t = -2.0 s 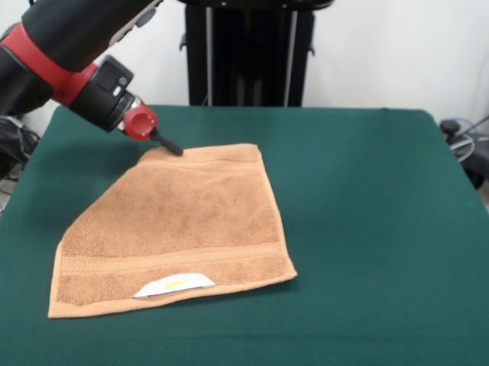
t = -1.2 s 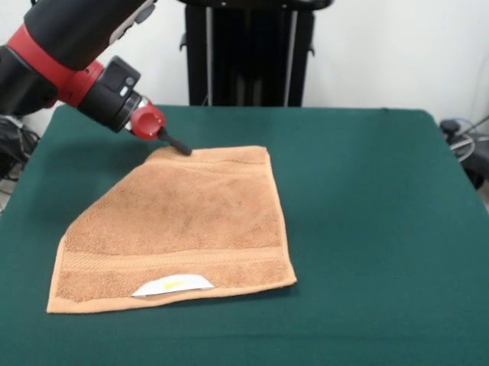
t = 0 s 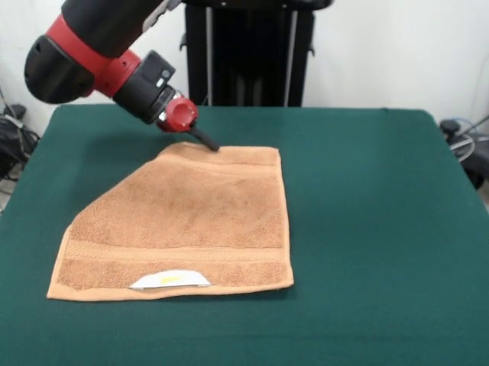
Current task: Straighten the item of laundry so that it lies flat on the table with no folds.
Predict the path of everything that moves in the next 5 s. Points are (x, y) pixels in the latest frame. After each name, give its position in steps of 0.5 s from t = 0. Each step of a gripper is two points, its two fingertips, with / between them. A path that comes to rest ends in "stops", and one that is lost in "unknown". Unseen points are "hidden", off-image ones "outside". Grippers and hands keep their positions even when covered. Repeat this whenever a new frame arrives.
gripper: (215, 149)/(215, 149) (207, 149)/(207, 149) (171, 142)/(171, 142) (146, 120)/(146, 120) (137, 121)/(137, 121) (100, 159)/(100, 159) (89, 158)/(89, 158) (90, 104)/(90, 104) (86, 82)/(86, 82) (107, 104)/(107, 104) (124, 118)/(124, 118)

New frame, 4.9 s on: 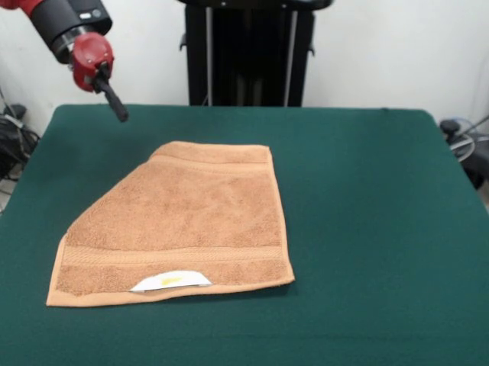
gripper: (125, 118)/(125, 118) (128, 118)/(128, 118) (130, 135)/(130, 135) (121, 153)/(121, 153) (119, 151)/(119, 151) (122, 151)/(122, 151) (130, 160)/(130, 160) (142, 170)/(142, 170) (145, 172)/(145, 172) (145, 177)/(145, 177) (151, 178)/(151, 178)

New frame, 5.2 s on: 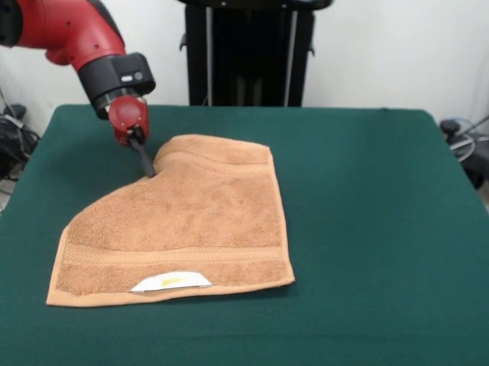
gripper: (151, 176)/(151, 176) (148, 167)/(148, 167) (155, 170)/(155, 170) (171, 180)/(171, 180) (170, 185)/(170, 185) (170, 185)/(170, 185) (170, 185)/(170, 185) (172, 187)/(172, 187) stops

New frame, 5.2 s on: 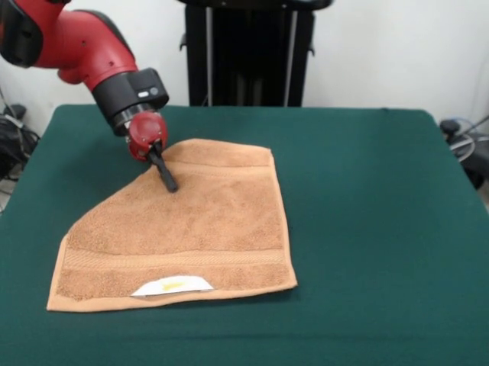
gripper: (172, 190)/(172, 190) (172, 192)/(172, 192) (171, 192)/(171, 192) (172, 194)/(172, 194) (172, 198)/(172, 198) (171, 199)/(171, 199) (170, 200)/(170, 200) (163, 209)/(163, 209) stops

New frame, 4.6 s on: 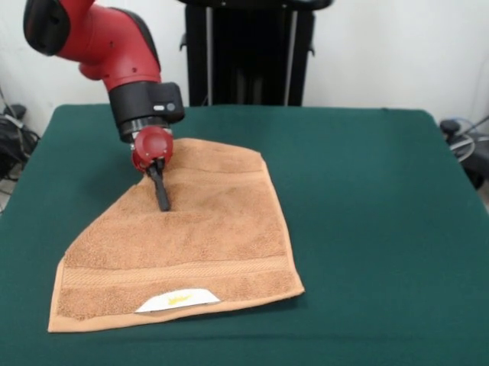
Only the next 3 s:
gripper: (163, 210)/(163, 210) (164, 207)/(164, 207) (171, 161)/(171, 161) (148, 23)/(148, 23) outside outside outside

